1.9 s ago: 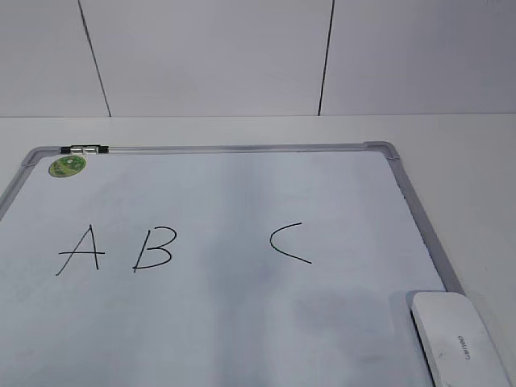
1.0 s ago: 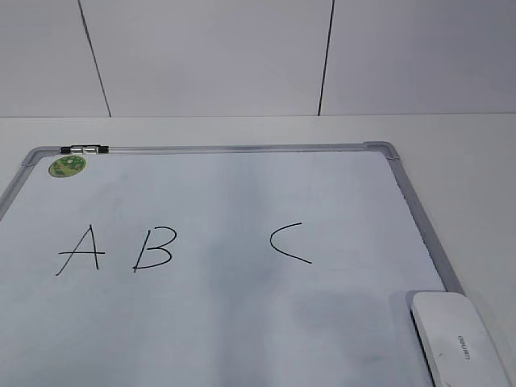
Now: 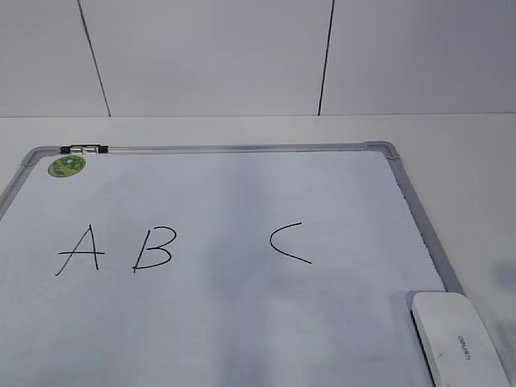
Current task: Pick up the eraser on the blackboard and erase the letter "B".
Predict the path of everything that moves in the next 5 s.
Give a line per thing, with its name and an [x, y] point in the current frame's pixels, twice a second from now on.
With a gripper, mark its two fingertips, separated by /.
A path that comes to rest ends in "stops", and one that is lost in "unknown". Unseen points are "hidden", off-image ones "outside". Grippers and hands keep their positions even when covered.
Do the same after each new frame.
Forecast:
robot's right gripper: outside outside outside outside outside outside outside [494, 303]/outside [450, 291]/[498, 279] [447, 293]/[496, 283] [446, 292]/[497, 283]

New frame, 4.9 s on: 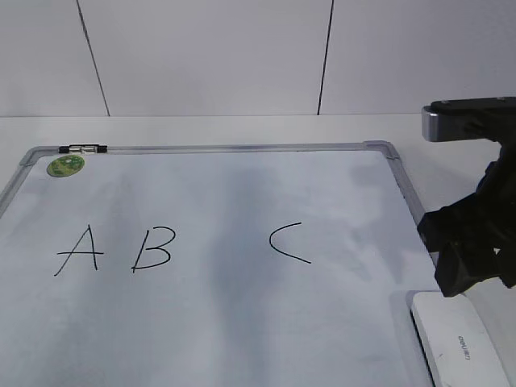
robot's left gripper: outside outside outside/[1, 232] outside outside/[1, 232] outside/[1, 234] outside outside stops
robot's right gripper: [447, 292]/[497, 283] [459, 276]/[512, 270] [475, 282]/outside [475, 282]/outside [475, 282]/outside [475, 282]/outside [475, 282]/outside [502, 378]/outside [498, 363]/outside [454, 362]/outside [431, 352]/[496, 350]

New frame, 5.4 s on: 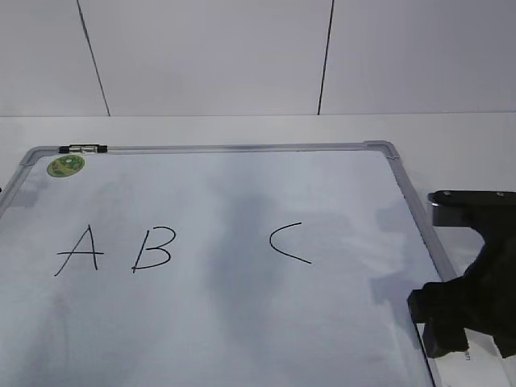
white board eraser: [461, 348] [461, 348] [461, 348] [461, 348] [461, 348] [461, 348] [461, 348] [461, 348] [462, 345] [463, 342] [458, 330]
robot's right gripper: [433, 357]/[494, 354] [434, 357]/[495, 354] [429, 350]/[489, 348] [441, 361]/[502, 356] [442, 360]/[502, 355] [434, 358]/[498, 354] [429, 374]/[492, 370] [426, 370]/[488, 367] [427, 376]/[487, 373] [434, 372]/[487, 367] [431, 357]/[485, 354]

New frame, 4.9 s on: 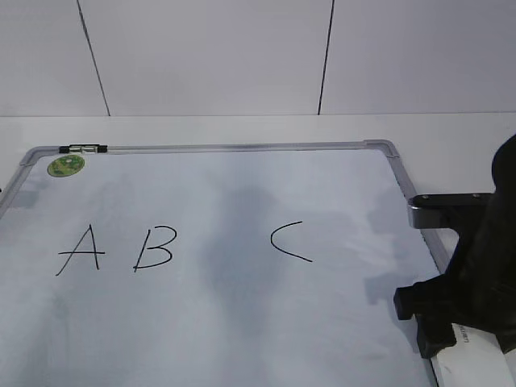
white board eraser: [464, 340] [419, 277] [325, 232] [222, 248] [173, 281] [179, 279] [183, 273] [189, 265] [192, 242] [191, 225] [176, 234]
robot's right gripper: [431, 358]/[485, 354] [393, 285]/[446, 280] [295, 236]/[341, 228] [190, 252]/[231, 236] [147, 295]/[186, 268] [160, 296]/[192, 263] [166, 294]/[193, 259] [175, 284]/[200, 249] [179, 239]/[204, 210] [174, 240]/[201, 215] [142, 259]/[171, 230]

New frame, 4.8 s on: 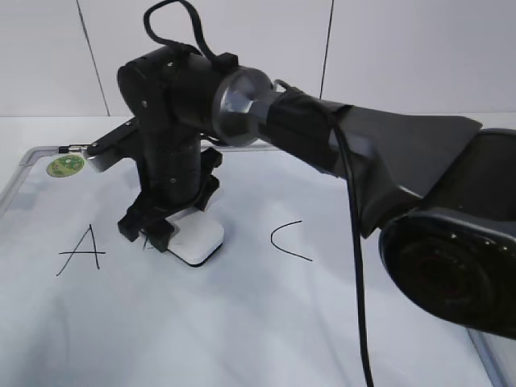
white board eraser: [183, 229] [166, 240] [177, 229] [193, 219] [196, 231] [158, 275] [203, 238] [192, 246] [173, 264] [203, 230] [199, 219]
robot's right gripper: [160, 247]/[189, 220] [139, 260]/[170, 231] [162, 239]/[195, 218] [179, 227]/[210, 208] [174, 241]/[207, 220] [133, 288]/[170, 259] [184, 250]/[215, 225] [187, 247]/[219, 224] [147, 279]/[182, 250] [198, 232]/[229, 211] [179, 232]/[212, 212]

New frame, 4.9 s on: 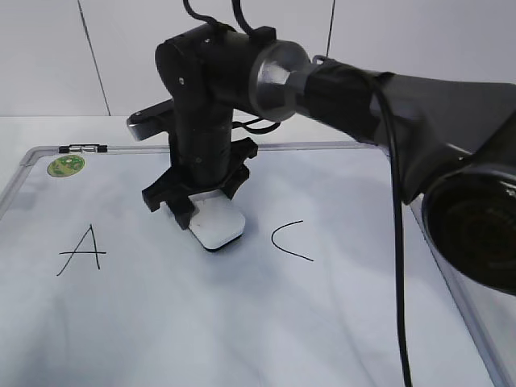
white board eraser: [206, 213] [176, 240] [169, 247] [198, 227] [208, 183] [233, 143] [308, 136] [354, 172] [401, 208] [434, 201] [414, 219]
robot's right gripper: [187, 220]/[220, 201] [153, 254]/[187, 229] [140, 264]/[174, 238] [184, 231]/[216, 212] [178, 202]/[212, 185] [214, 146]/[250, 132] [289, 132]/[327, 119] [334, 190]/[375, 177] [368, 217]/[413, 205] [407, 206]/[453, 200] [389, 226]/[431, 220]

